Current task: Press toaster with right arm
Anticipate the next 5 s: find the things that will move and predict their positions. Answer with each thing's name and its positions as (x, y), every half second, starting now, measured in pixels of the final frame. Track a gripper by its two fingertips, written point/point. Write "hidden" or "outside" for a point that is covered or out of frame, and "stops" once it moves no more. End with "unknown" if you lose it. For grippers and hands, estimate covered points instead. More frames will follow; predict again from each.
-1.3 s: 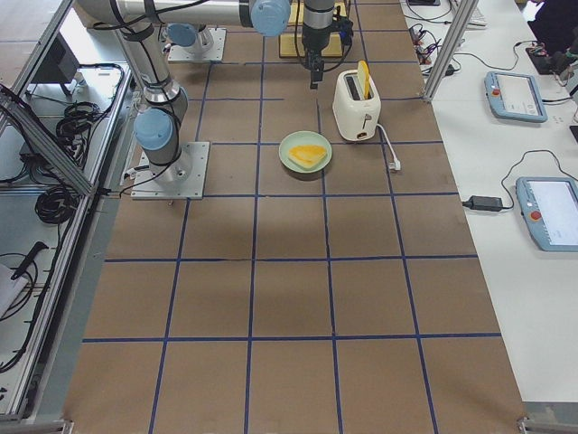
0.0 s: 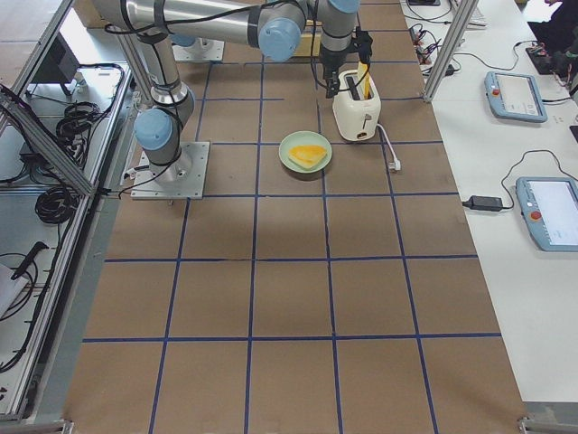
yellow-crusted bread slice: (363, 80) (363, 80) (363, 80) (363, 80) (363, 80) (363, 82) (363, 85) (362, 88) (362, 90) (361, 91) hidden
black robot gripper: (328, 98)/(331, 98) (340, 102)/(344, 102) (353, 107)/(356, 107) (366, 112)/(368, 112) (367, 115)/(369, 115) (367, 119)/(369, 119) (367, 122)/(369, 122) stops

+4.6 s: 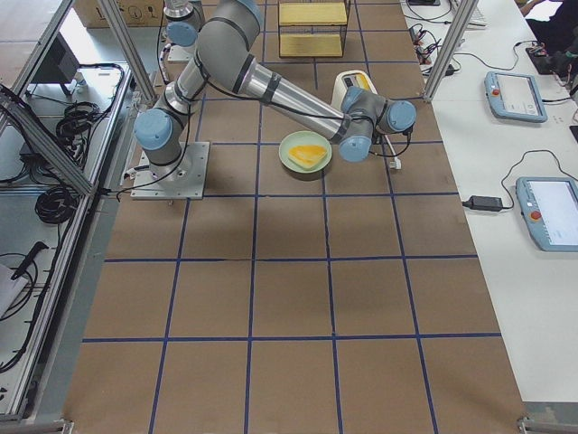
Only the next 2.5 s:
black robot gripper: (368, 128)/(370, 128) (370, 124)/(372, 123) (364, 114)/(367, 113) (340, 94)/(343, 94) (317, 76)/(321, 76) (312, 80)/(315, 80)

